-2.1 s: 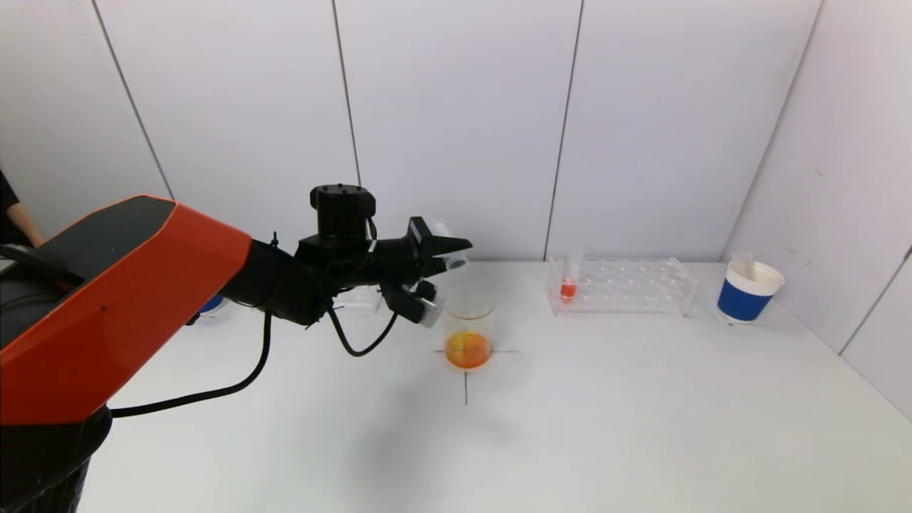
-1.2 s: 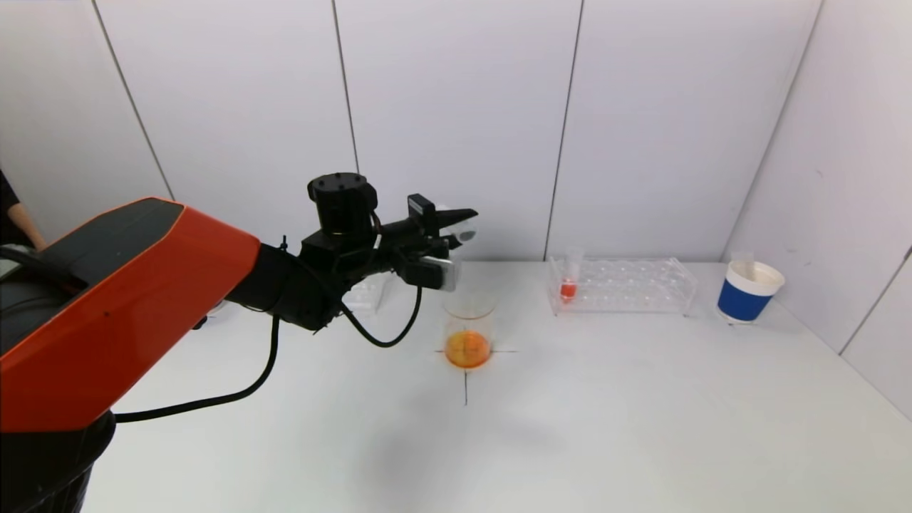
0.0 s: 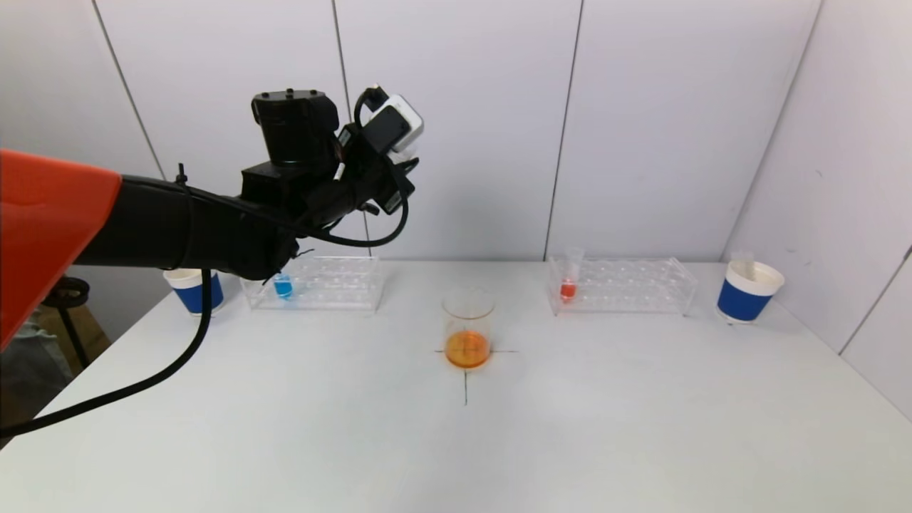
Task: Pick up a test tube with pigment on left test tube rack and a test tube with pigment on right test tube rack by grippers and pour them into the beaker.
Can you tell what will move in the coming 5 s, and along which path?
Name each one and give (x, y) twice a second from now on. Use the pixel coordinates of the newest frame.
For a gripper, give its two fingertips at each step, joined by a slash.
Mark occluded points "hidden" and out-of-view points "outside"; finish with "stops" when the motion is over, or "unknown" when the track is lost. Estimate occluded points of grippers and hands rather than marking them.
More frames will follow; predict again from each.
clear test tube: (379, 162) (346, 140) (272, 143) (195, 153) (153, 172) (157, 200) (151, 215) (164, 232) (176, 249) (186, 264) (188, 268)
robot's left gripper: (397, 133)/(409, 145) (342, 107)/(357, 115) (267, 107)/(283, 110) (181, 113)/(199, 113) (142, 146)/(161, 145) (146, 169)/(164, 168) (142, 189)/(159, 187) (156, 208)/(172, 207) (162, 220)/(178, 218) (169, 231)/(184, 229) (171, 235)/(185, 233)

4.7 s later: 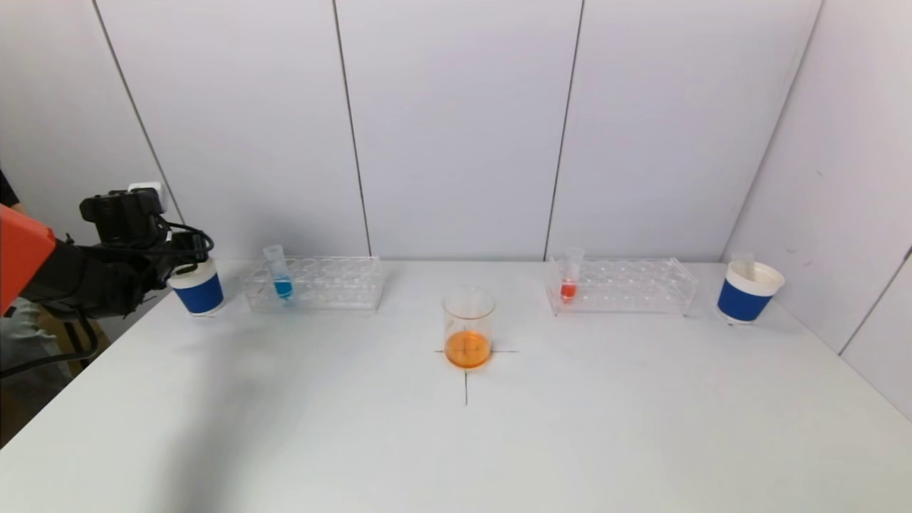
robot's left gripper: (170, 234)/(185, 232) (170, 235)/(185, 233) (168, 234)/(186, 232) (150, 235)/(203, 229) (144, 232)/(206, 224) (159, 208)/(224, 202) (146, 203)/(223, 200) (32, 249)/(140, 242) outside/(11, 380) outside outside

